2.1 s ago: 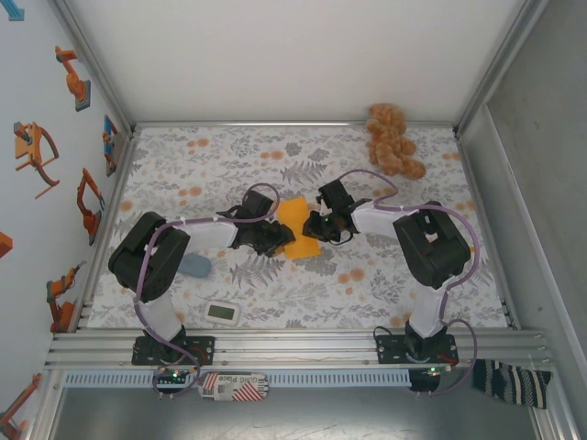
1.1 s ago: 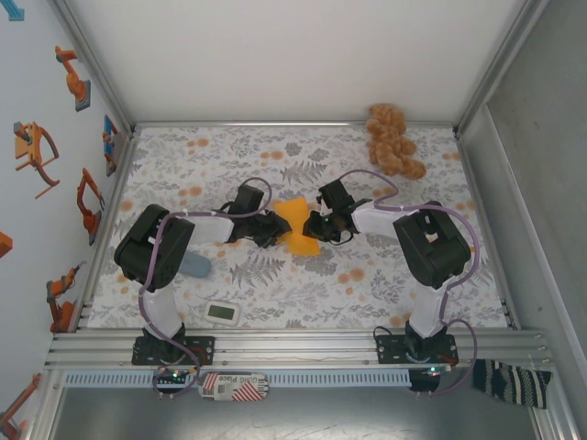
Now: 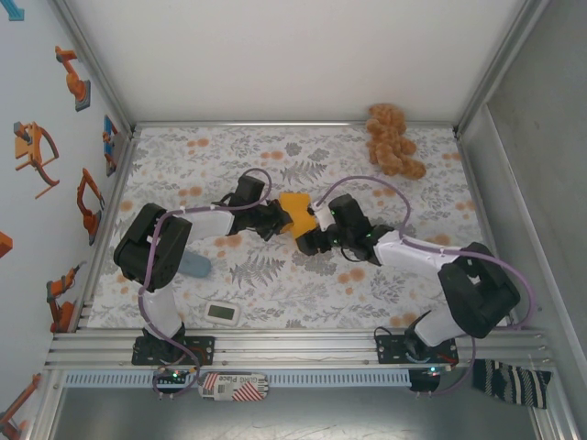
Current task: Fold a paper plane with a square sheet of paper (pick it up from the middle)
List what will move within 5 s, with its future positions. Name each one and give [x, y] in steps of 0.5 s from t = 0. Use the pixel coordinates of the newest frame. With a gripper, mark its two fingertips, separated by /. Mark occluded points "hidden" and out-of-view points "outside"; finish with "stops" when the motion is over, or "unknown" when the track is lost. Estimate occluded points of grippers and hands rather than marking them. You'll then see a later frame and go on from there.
orange paper sheet: [298, 220] [296, 222] [296, 222] [296, 224] [291, 231] stops
robot's left gripper: [293, 225]/[293, 224] [292, 229]/[292, 228] [292, 230]/[292, 229] [288, 230]/[291, 227] [266, 219]/[273, 212] [285, 220]/[289, 217] [286, 223]/[289, 221] [287, 223]/[290, 221] [287, 222]/[291, 221] [287, 222]/[291, 221] [265, 212]/[272, 207]
robot's right gripper: [298, 239]/[316, 228] [296, 252]/[309, 236] [297, 244]/[303, 235] [294, 242]/[294, 242] [289, 252]/[289, 251] [286, 260]/[286, 260] [289, 252]/[289, 252] [296, 247]/[296, 247] stops

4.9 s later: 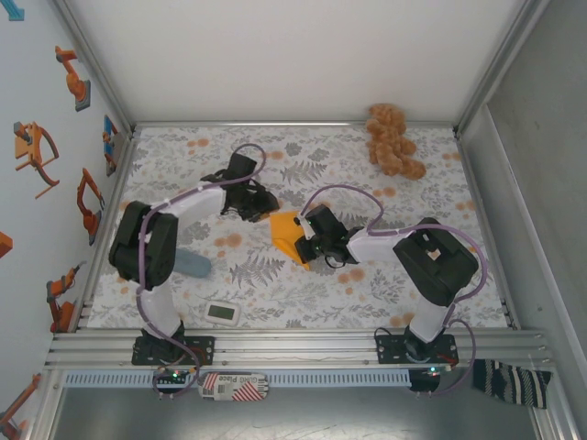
robot's left gripper: [270, 214]/[278, 210] [263, 229]/[271, 222] [280, 216]/[288, 211] [282, 221]/[288, 217] [282, 221]/[288, 217] [282, 221]/[289, 217] [282, 221]/[289, 218] [282, 221]/[289, 218] [282, 221]/[289, 218] [279, 219]/[286, 214] [278, 232]/[282, 229]

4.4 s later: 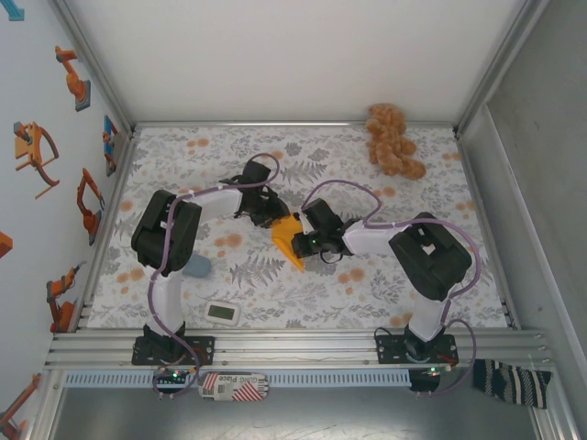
robot's left gripper: [281, 221]/[288, 217] [274, 224]/[279, 220] [285, 237]/[288, 235] [286, 243]/[290, 241] [284, 246]/[287, 244] [284, 248]/[287, 246] [279, 229]/[283, 227] stops

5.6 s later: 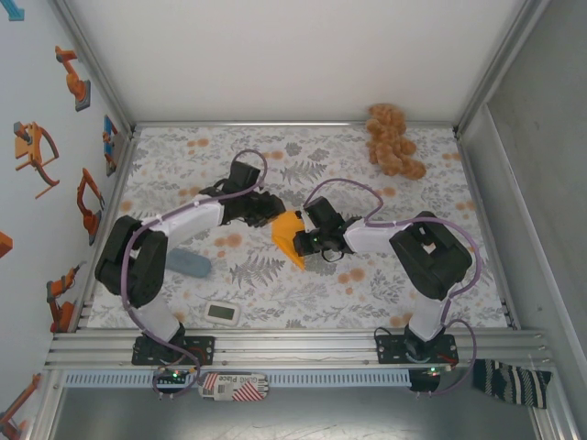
robot's left gripper: [278, 216]/[284, 212] [287, 241]/[289, 240] [286, 246]/[289, 245] stops
robot's right gripper: [296, 245]/[296, 245] [295, 245]/[295, 245] [295, 245]/[295, 245] [295, 245]/[295, 245] [299, 238]/[309, 237] [295, 243]/[295, 243] [291, 254]/[291, 254] [292, 256]/[292, 256] stops

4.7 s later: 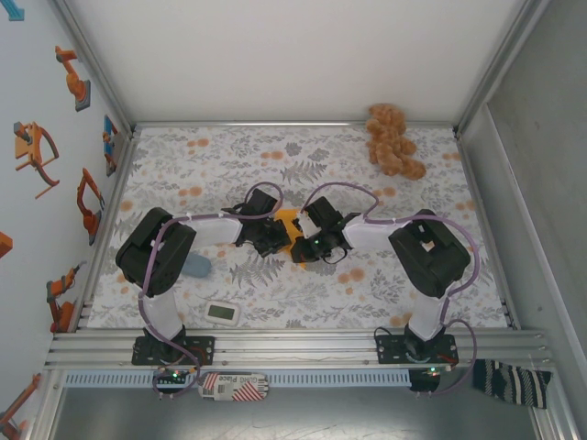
robot's left gripper: [288, 246]/[289, 246] [287, 246]/[289, 246] [287, 246]/[289, 245] [287, 246]/[289, 245] [290, 238]/[293, 237] [294, 246]/[294, 245] [293, 249]/[294, 249] [281, 242]/[282, 242] [259, 226]/[260, 226] [253, 221]/[261, 216] [267, 237]/[277, 229]
robot's right gripper: [292, 259]/[292, 259] [293, 261]/[293, 261] [307, 273]/[307, 273] [295, 259]/[296, 259] [297, 259]/[297, 259] [297, 259]/[297, 259] [297, 260]/[297, 260] [296, 259]/[296, 259] [296, 259]/[296, 259] [289, 238]/[292, 239] [294, 241]/[297, 242]

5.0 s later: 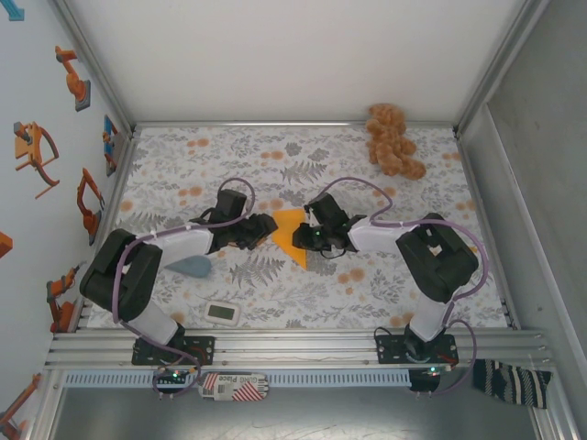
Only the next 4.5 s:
orange paper sheet: [290, 235] [290, 235] [290, 235] [290, 235] [290, 235] [284, 230] [278, 228] stops
robot's left gripper: [267, 236]/[276, 229] [272, 240]/[281, 232] [276, 238]/[282, 232] [280, 237]/[285, 232] [281, 232]/[282, 230] [277, 224]/[277, 224] [273, 222]/[273, 221] stops
robot's right gripper: [294, 241]/[297, 242] [296, 242]/[299, 243] [297, 242]/[300, 243] [297, 242]/[300, 243] [297, 242]/[300, 243] [301, 225]/[308, 225] [290, 242]/[298, 238] [283, 247]/[292, 242] stops

